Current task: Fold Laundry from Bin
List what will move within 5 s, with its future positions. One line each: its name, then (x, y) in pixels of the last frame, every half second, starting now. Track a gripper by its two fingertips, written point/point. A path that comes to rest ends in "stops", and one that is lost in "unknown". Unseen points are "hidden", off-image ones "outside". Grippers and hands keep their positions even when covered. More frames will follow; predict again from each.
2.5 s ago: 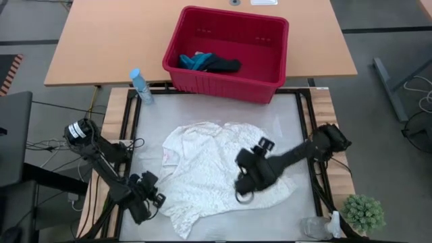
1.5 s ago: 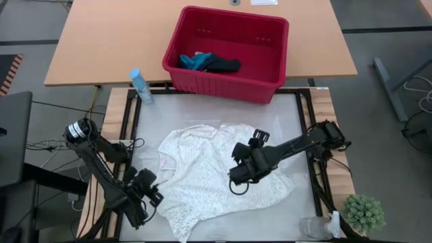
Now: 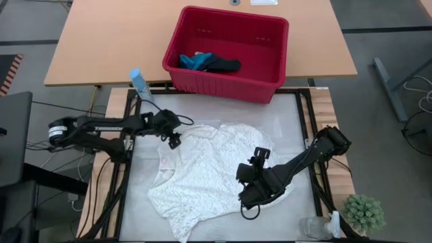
robot's left gripper: (177, 125)/(181, 133) (179, 129)/(180, 132) (165, 126)/(165, 126) (155, 127)/(155, 127) (159, 126)/(164, 129) (186, 140)/(190, 145) (189, 159)/(191, 162) (186, 167)/(189, 171) stops
robot's right gripper: (247, 167)/(249, 159) (245, 163)/(249, 155) (250, 131)/(254, 126) (248, 135)/(252, 130) (250, 134)/(253, 129) (251, 140)/(253, 138) (250, 163)/(251, 162) (253, 163)/(254, 161) (244, 137)/(248, 129) (237, 150)/(240, 142) (253, 137)/(254, 136)

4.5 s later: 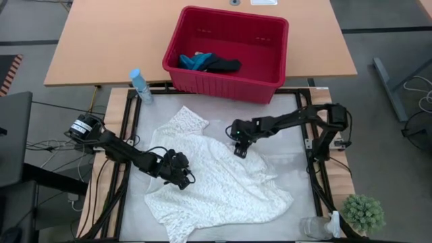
robot's left gripper: (186, 167)/(188, 171) (186, 167)/(188, 171) (187, 167)/(189, 171) (193, 143)/(196, 148) (204, 125)/(204, 125) (202, 129)/(202, 129) (190, 129)/(190, 129) (179, 131)/(179, 131) (176, 134)/(176, 134) stops
robot's right gripper: (237, 150)/(240, 142) (253, 137)/(254, 136) (264, 123)/(267, 120) (260, 122)/(267, 116) (254, 125)/(260, 119) (253, 132)/(260, 126) (265, 136)/(272, 132) (255, 139)/(261, 135) (255, 146)/(260, 140) (245, 128)/(249, 123) (241, 136)/(244, 131)

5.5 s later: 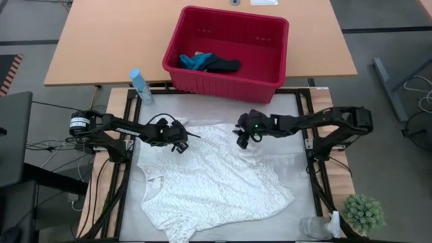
white lace shirt: (207, 174) (207, 174) (207, 174) (207, 174) (208, 173) (211, 172) (215, 169) (215, 169) (215, 169) (215, 169) (207, 163)
robot's left gripper: (177, 135)/(177, 135) (177, 135)/(177, 135) (178, 135)/(178, 135) (178, 135)/(178, 135) (178, 135)/(178, 135) (182, 133)/(182, 133) (179, 130)/(179, 130) (169, 123)/(169, 123) (182, 126)/(182, 126) (172, 140)/(172, 140) (171, 125)/(171, 125)
robot's right gripper: (232, 133)/(235, 127) (245, 120)/(249, 115) (247, 132)/(250, 127) (248, 136)/(251, 131) (250, 135)/(251, 134) (261, 121)/(262, 121) (259, 114)/(264, 112) (255, 118)/(260, 114) (252, 124)/(256, 120) (250, 130)/(254, 126) (249, 131)/(253, 126)

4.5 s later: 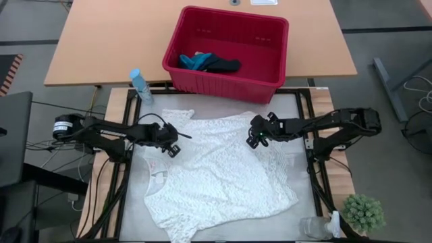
white lace shirt: (215, 169) (207, 163) (207, 163) (207, 163) (207, 163) (207, 163) (207, 163) (207, 163) (207, 163) (205, 166) (204, 167)
robot's left gripper: (172, 140)/(172, 140) (171, 125)/(171, 125) (186, 158)/(186, 158) (178, 196)/(178, 196) (171, 213)/(171, 213) (168, 226)/(168, 226) (181, 189)/(182, 195) (182, 157)/(185, 163) (186, 162)/(188, 168) stops
robot's right gripper: (250, 130)/(254, 126) (249, 131)/(253, 126) (247, 164)/(247, 158) (253, 193)/(252, 186) (256, 198)/(254, 190) (255, 199)/(253, 188) (248, 183)/(249, 172) (253, 128)/(259, 123) (256, 124)/(263, 119) (244, 150)/(249, 144) (248, 141)/(254, 135)

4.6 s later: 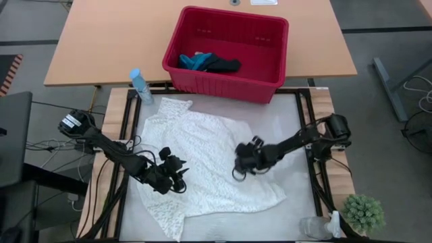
robot's right gripper: (240, 157)/(244, 150) (254, 135)/(260, 129) (250, 129)/(256, 124) (250, 134)/(256, 129) (256, 135)/(257, 135) (260, 124)/(260, 124) (267, 152)/(271, 145) (265, 147)/(271, 138) (260, 143)/(266, 135) (260, 146)/(264, 142) (266, 137)/(267, 137)

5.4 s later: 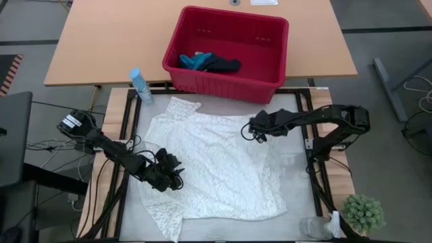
robot's left gripper: (183, 163)/(185, 169) (183, 164)/(185, 169) (185, 155)/(188, 161) (183, 122)/(187, 126) (170, 111)/(175, 114) (171, 105)/(175, 108) (173, 106)/(177, 109) (176, 114)/(180, 117) (177, 116)/(179, 117) stops
robot's right gripper: (269, 124)/(269, 124) (271, 120)/(274, 118) (269, 116)/(275, 111) (266, 119)/(271, 114) (266, 119)/(271, 113) (262, 118)/(267, 113) (264, 115)/(270, 111) (264, 116)/(269, 111) (269, 120)/(272, 118) (264, 116)/(264, 116) (268, 119)/(268, 119)

